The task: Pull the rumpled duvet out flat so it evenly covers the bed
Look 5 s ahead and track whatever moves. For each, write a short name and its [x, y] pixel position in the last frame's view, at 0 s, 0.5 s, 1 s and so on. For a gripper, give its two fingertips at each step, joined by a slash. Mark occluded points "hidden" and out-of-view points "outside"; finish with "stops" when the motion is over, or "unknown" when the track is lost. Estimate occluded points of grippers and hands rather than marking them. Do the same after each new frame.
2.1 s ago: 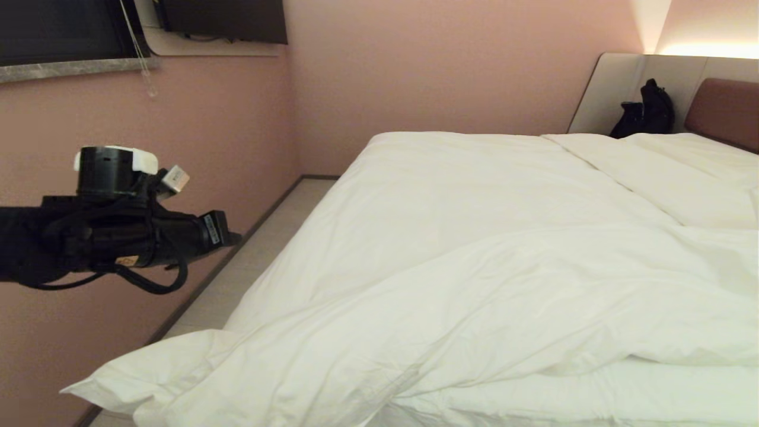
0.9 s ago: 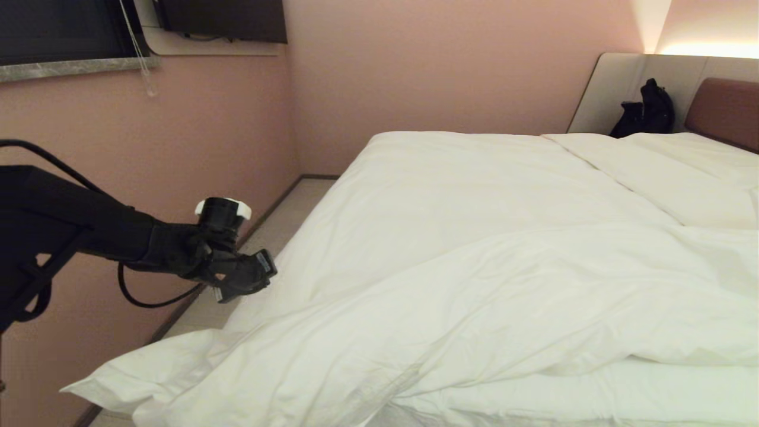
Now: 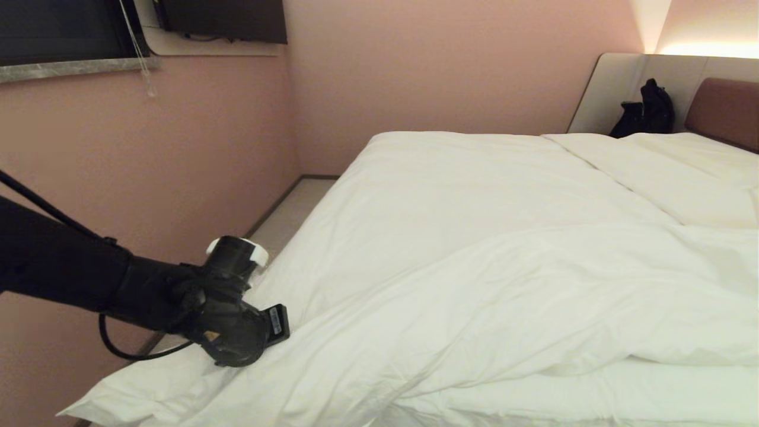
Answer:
robot's left gripper: [283, 344]/[284, 343] [271, 379]/[273, 379] [270, 419]/[272, 419] outside outside [233, 345]/[235, 345] [279, 293]/[281, 292] [276, 299]/[278, 299] [300, 306]/[301, 305] [348, 278]/[349, 278] [378, 290]/[379, 290]

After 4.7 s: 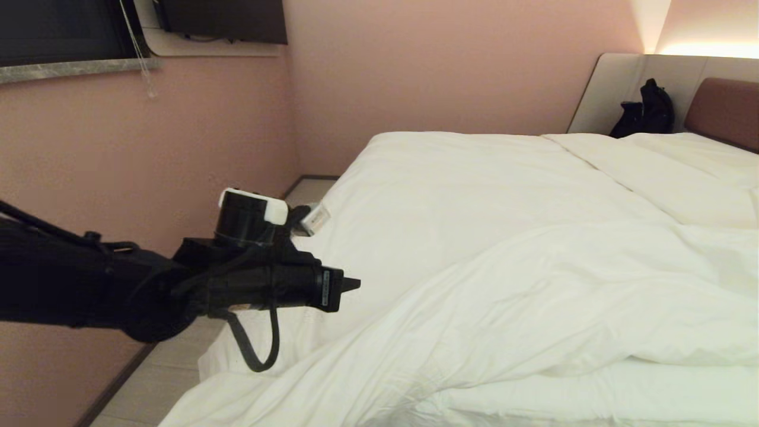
white duvet: [496, 263] [496, 263] [496, 263] [496, 263] [496, 263] [496, 263] [496, 263] [497, 266] [503, 277] [507, 285] [510, 289]
robot's left gripper: [358, 281]/[359, 282] [379, 287]/[386, 290] [392, 277]/[420, 291] [408, 291]/[440, 322] [408, 294]/[439, 329] [408, 304]/[439, 339] [415, 316]/[431, 333] [427, 344]/[429, 347] [439, 409]/[441, 414] outside outside

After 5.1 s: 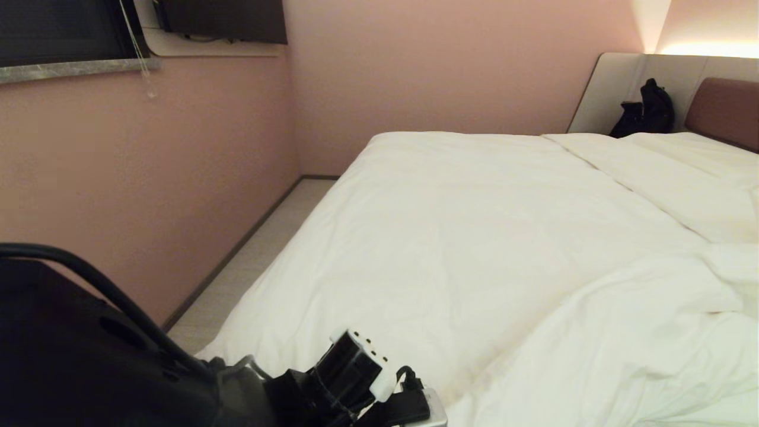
robot's left gripper: outside outside outside outside outside outside outside outside [344, 306]/[400, 320] [256, 257]/[307, 248] [187, 245]/[216, 239]

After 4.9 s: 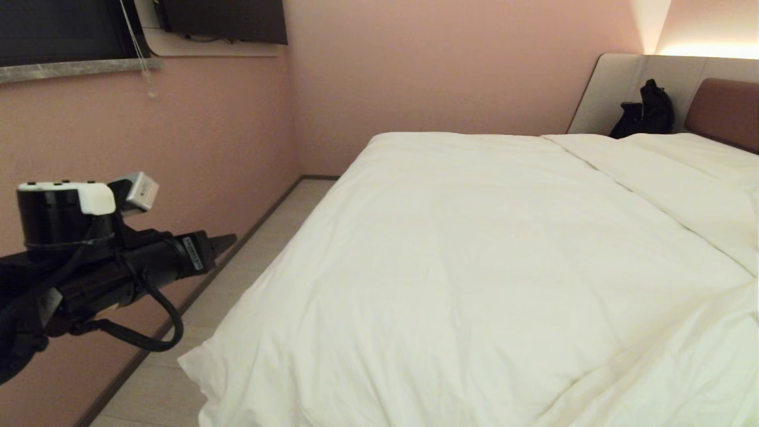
robot's left gripper: [203, 243]/[239, 236] [168, 270]/[170, 269] [109, 266]/[111, 266] [28, 320]/[30, 320] outside outside outside outside outside stops

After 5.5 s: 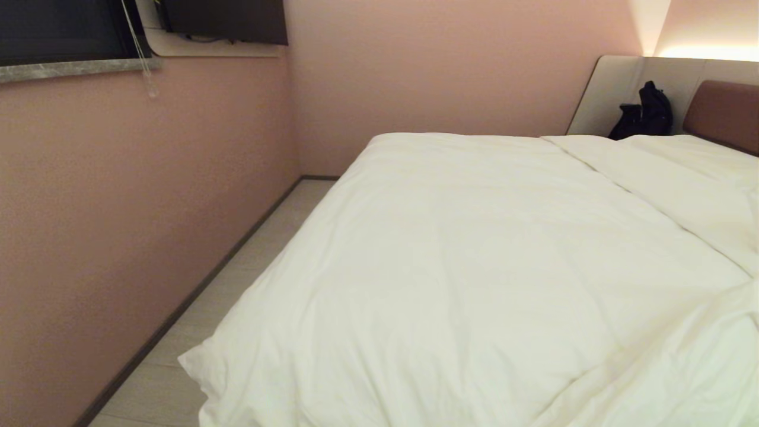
white duvet: [509, 293] [488, 296] [472, 296] [458, 295] [445, 291] [433, 285] [419, 281] [401, 279] [382, 279] [372, 277] [372, 272]

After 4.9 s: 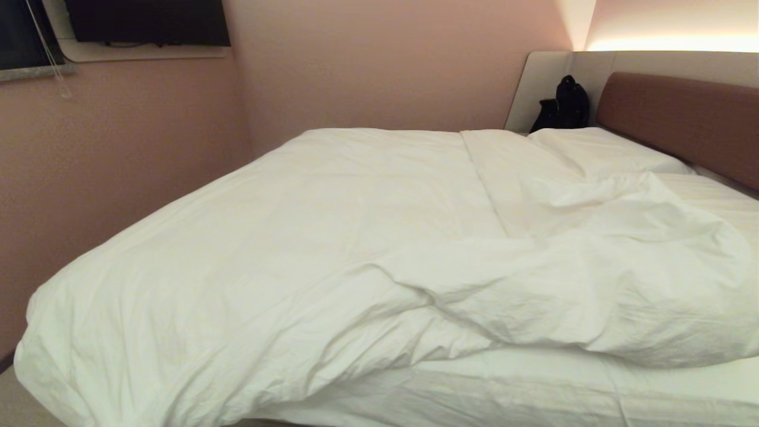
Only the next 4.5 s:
white duvet: [372, 272] [371, 272] [351, 270] [331, 270] stops

